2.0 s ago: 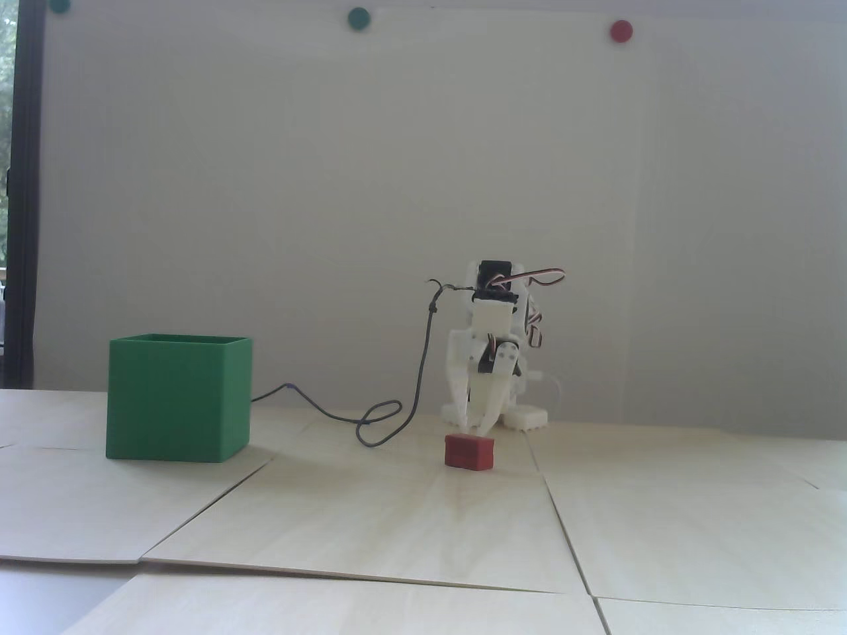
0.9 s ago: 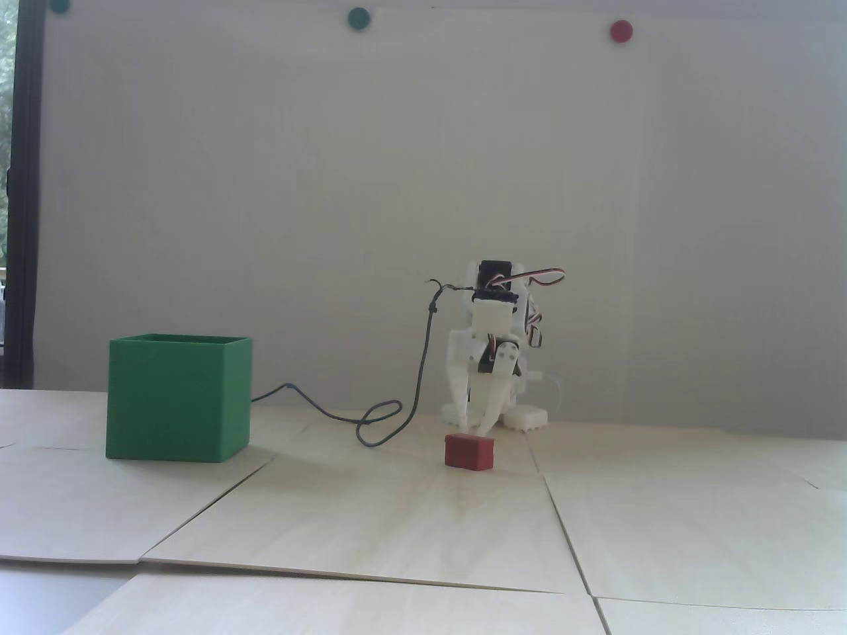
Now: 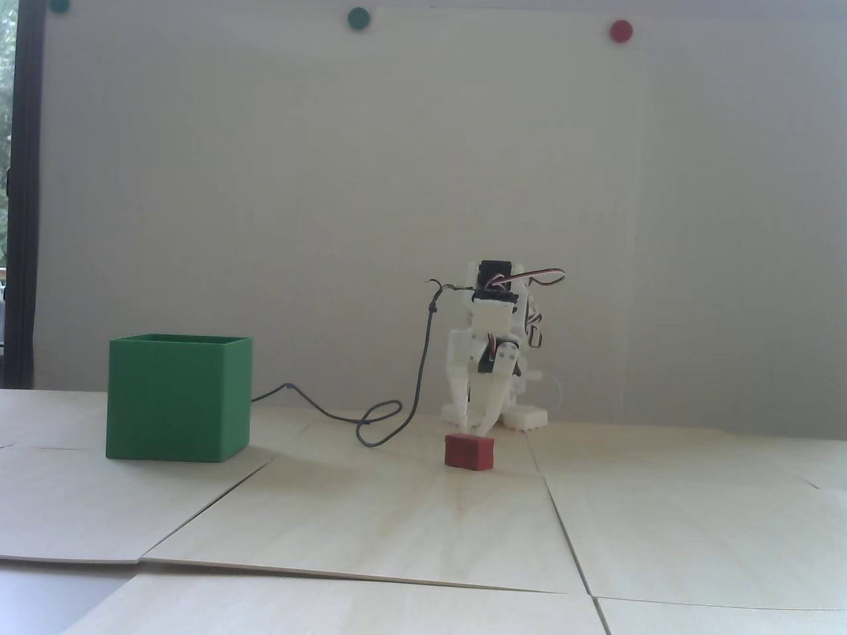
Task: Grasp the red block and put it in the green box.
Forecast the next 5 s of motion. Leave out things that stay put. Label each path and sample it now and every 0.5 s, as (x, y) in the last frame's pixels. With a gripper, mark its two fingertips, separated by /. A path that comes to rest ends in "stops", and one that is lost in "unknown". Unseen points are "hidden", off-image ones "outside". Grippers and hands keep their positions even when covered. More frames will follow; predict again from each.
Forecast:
gripper: (470, 428)/(470, 428) (470, 428)/(470, 428) (470, 428)/(470, 428) (471, 435)/(471, 435) (407, 356)/(407, 356) (365, 370)/(397, 370) (411, 387)/(446, 386) (416, 403)/(450, 404) (413, 436)/(446, 438) (410, 454)/(442, 458) (385, 407)/(417, 407)

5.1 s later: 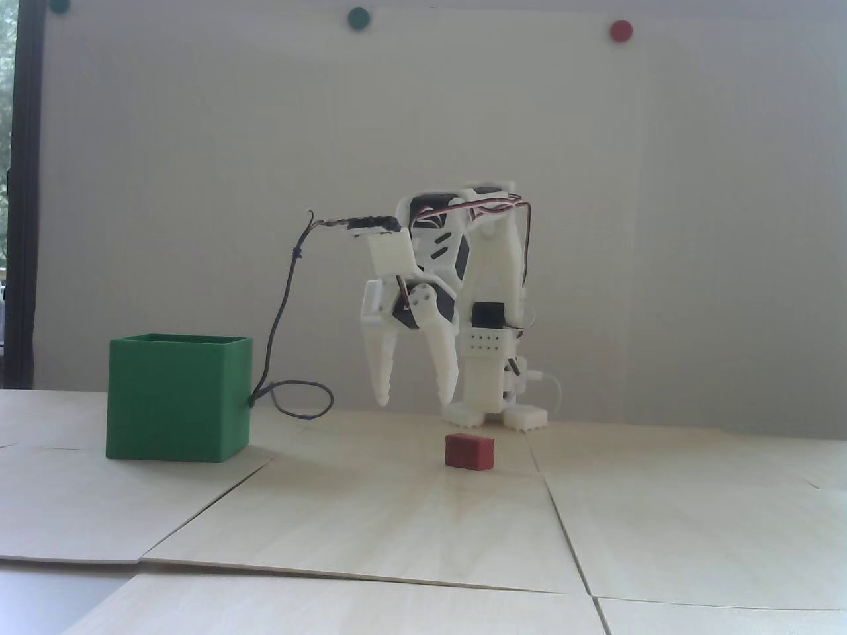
gripper: (383, 401)/(416, 401) (382, 402)/(416, 401) (385, 413)/(420, 414) (398, 420)/(432, 422) (395, 420)/(427, 422) (396, 410)/(429, 411) (376, 407)/(407, 409) (412, 411)/(447, 413) (433, 413)/(470, 415) (436, 429)/(471, 431) (439, 440)/(473, 443)

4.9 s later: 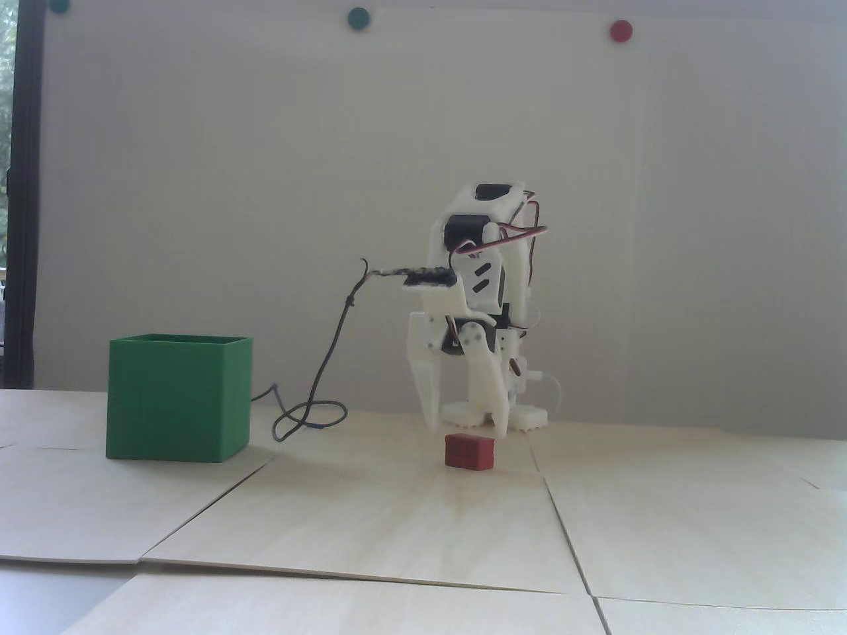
gripper: (437, 431)/(472, 433) (441, 446)/(475, 449) (417, 433)/(450, 435) (409, 411)/(442, 412) (384, 404)/(414, 404) (385, 402)/(409, 399) (379, 421)/(403, 419) (368, 421)/(391, 419) (352, 419)/(373, 417) (361, 421)/(384, 419) (405, 426)/(434, 424)

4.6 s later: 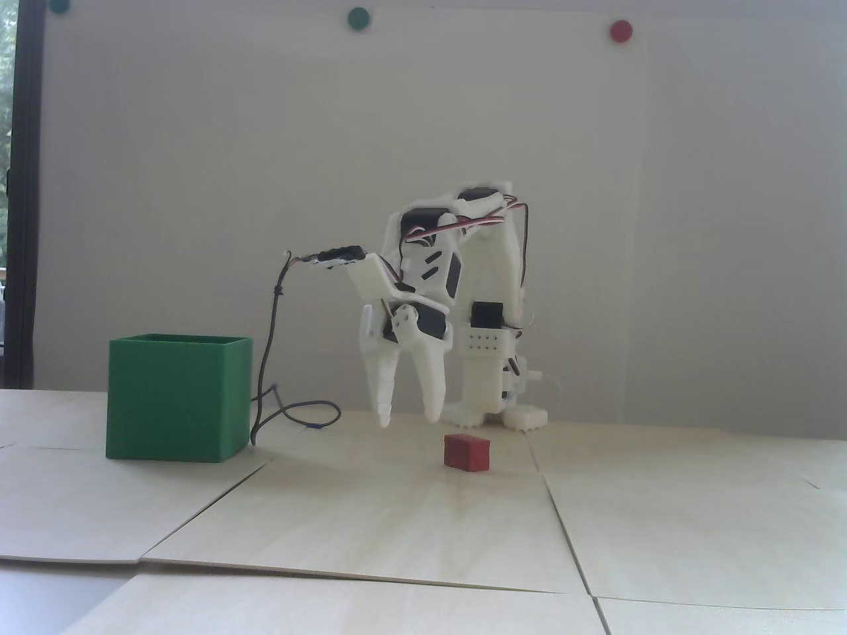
gripper: (376, 422)/(401, 421) (408, 426)/(437, 424) (414, 426)/(452, 429) (438, 428)/(478, 434) (473, 431)/(513, 436) (448, 434)/(488, 441) (444, 443)/(483, 450) (454, 444)/(492, 451) (460, 445)/(497, 452) (484, 450)/(519, 455) (458, 448)/(494, 453)

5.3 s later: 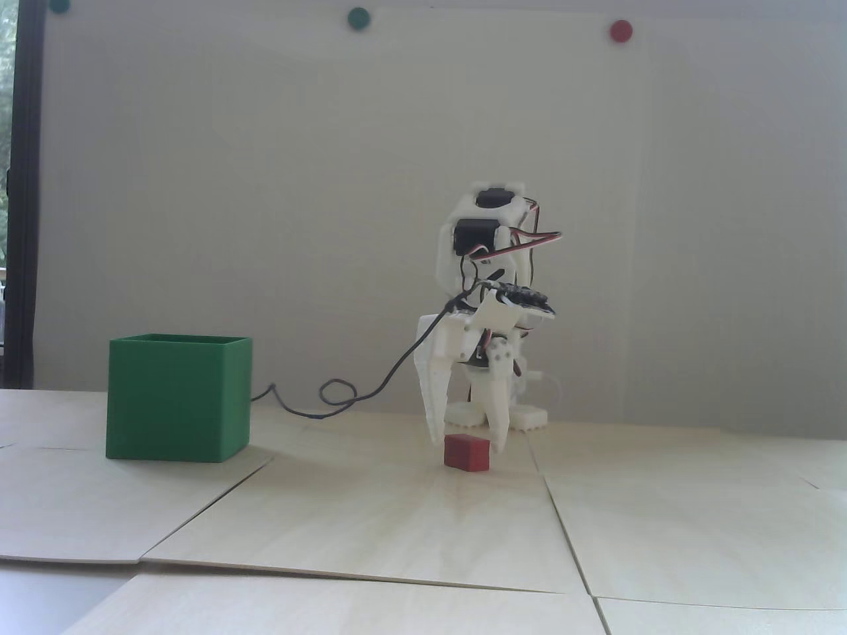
red block: (466, 452) (460, 452) (437, 433) (350, 343) (249, 275) (228, 264) (232, 276) hidden hidden hidden hidden
gripper: (452, 447)/(489, 453) (454, 446)/(464, 448) (452, 445)/(461, 446) (356, 323)/(366, 327) (228, 214)/(235, 218) (215, 228)/(221, 231) (228, 246)/(235, 249) (214, 246)/(225, 251) (260, 252)/(282, 257) (460, 384)/(460, 384) (476, 434)/(476, 434)

